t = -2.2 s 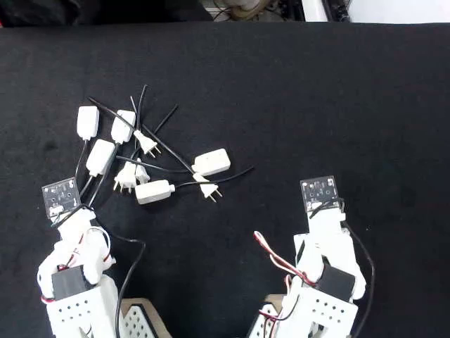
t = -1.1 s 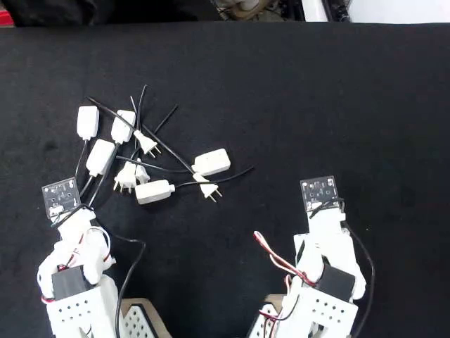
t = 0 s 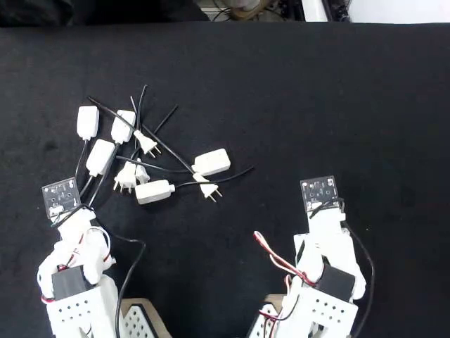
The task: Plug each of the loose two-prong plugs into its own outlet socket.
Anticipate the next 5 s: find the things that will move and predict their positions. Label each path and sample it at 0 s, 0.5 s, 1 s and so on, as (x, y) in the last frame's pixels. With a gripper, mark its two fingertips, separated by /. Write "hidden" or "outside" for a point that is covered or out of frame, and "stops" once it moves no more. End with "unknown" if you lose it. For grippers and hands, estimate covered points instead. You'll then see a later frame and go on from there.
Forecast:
white outlet socket with black cord: (154, 192) (154, 192) (154, 192) (154, 192) (154, 192) (153, 196) (150, 207) (147, 216) (146, 219) (154, 222) (160, 223)
left gripper: (76, 215)/(82, 213) (76, 215)/(82, 213) (76, 215)/(82, 213) (84, 200)/(98, 198) (115, 179)/(141, 181) (139, 177)/(166, 187) (144, 189)/(169, 199) (147, 199)/(170, 208) (145, 199)/(165, 205) (138, 197)/(179, 196) (139, 201)/(191, 201)
right gripper: (314, 210)/(320, 208) (297, 208)/(304, 205) (295, 201)/(302, 198) (279, 167)/(287, 165) (284, 161)/(292, 159) (290, 161)/(297, 160) stops

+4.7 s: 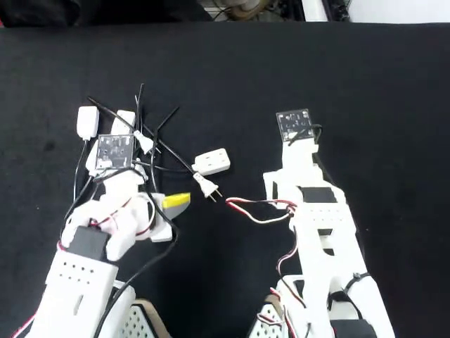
left gripper: (135, 198)/(190, 195) (141, 204)/(191, 205) (147, 210)/(192, 215) (151, 214)/(190, 221) (147, 212)/(176, 216) (146, 211)/(181, 216) (150, 217)/(193, 224) (152, 218)/(191, 225) (153, 209)/(191, 215) (154, 199)/(191, 205) (144, 215)/(179, 215)

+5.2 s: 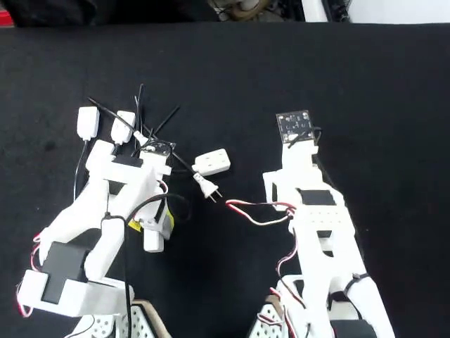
white outlet socket with black cord: (153, 234) (139, 218) (149, 175) (161, 177) (161, 178) hidden (163, 180) stops
left gripper: (136, 228)/(171, 225) (131, 198)/(156, 196) (125, 162)/(136, 150) (132, 174)/(157, 143) (143, 163)/(176, 163) (143, 173)/(167, 184) (134, 164)/(163, 170) (137, 163)/(169, 167) (138, 166)/(171, 168) (131, 158)/(167, 153) (139, 182)/(163, 186)

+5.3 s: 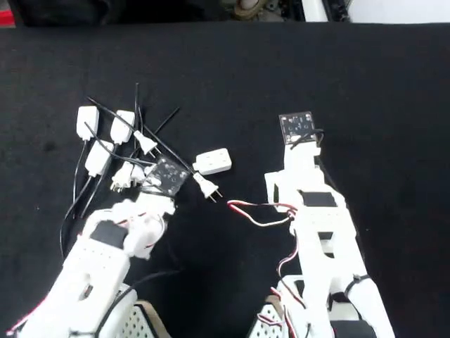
white outlet socket with black cord: (163, 180) (163, 180) (163, 180) (151, 199) (139, 217) (130, 231) (120, 244) (127, 248) (131, 251) (131, 251) (139, 246)
white outlet socket with black cord: (212, 162) (212, 162) (212, 162) (202, 180) (193, 198) (191, 196) (193, 190) stops
white two-prong plug with black cord: (207, 187) (207, 187) (207, 187) (191, 202) (175, 218) (172, 221) (172, 221) (172, 221) (172, 221) (172, 221) (175, 218)
left gripper: (143, 197)/(161, 206) (124, 173)/(169, 168) (140, 174)/(179, 158) (136, 176)/(162, 167) (132, 179)/(145, 176) (112, 198)/(124, 195) (89, 221)/(101, 218) (91, 236)/(101, 240) (114, 246)/(120, 261) (132, 249)/(136, 265) (139, 238)/(149, 251)

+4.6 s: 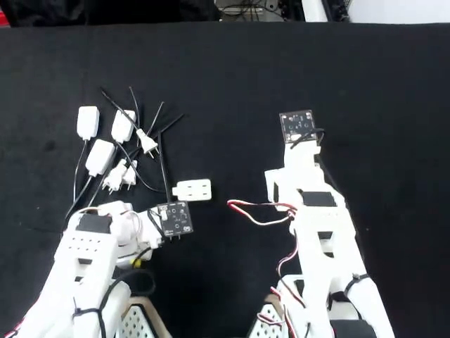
white outlet socket with black cord: (131, 251) (141, 244) (150, 249) (149, 243) (149, 245) stops
white two-prong plug with black cord: (172, 221) (175, 217) (175, 217) (175, 217) (175, 217) (175, 217) (175, 218) (173, 222) (170, 228) (189, 220) hidden
left gripper: (134, 249)/(137, 265) (140, 235)/(152, 247) (143, 243)/(157, 258) (125, 237)/(150, 254) (110, 235)/(139, 242) (97, 233)/(131, 233) (100, 233)/(133, 237) stops
right gripper: (292, 165)/(300, 163) (292, 165)/(300, 163) (292, 165)/(300, 164) (252, 173)/(260, 170) (215, 191)/(227, 188) (183, 205)/(199, 201) (171, 207)/(188, 202) (166, 212)/(181, 207) (164, 216)/(175, 212) (182, 208)/(190, 204) (222, 184)/(231, 180)

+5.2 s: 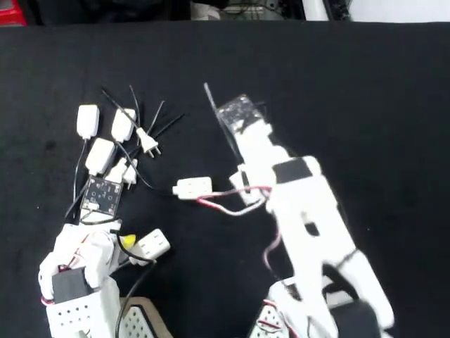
right gripper: (241, 172)/(250, 168) (239, 178)/(248, 173) (239, 179)/(250, 173) (239, 181)/(253, 173) (241, 187)/(257, 179) (241, 193)/(258, 184) (239, 191)/(255, 182) (238, 190)/(253, 181) stops

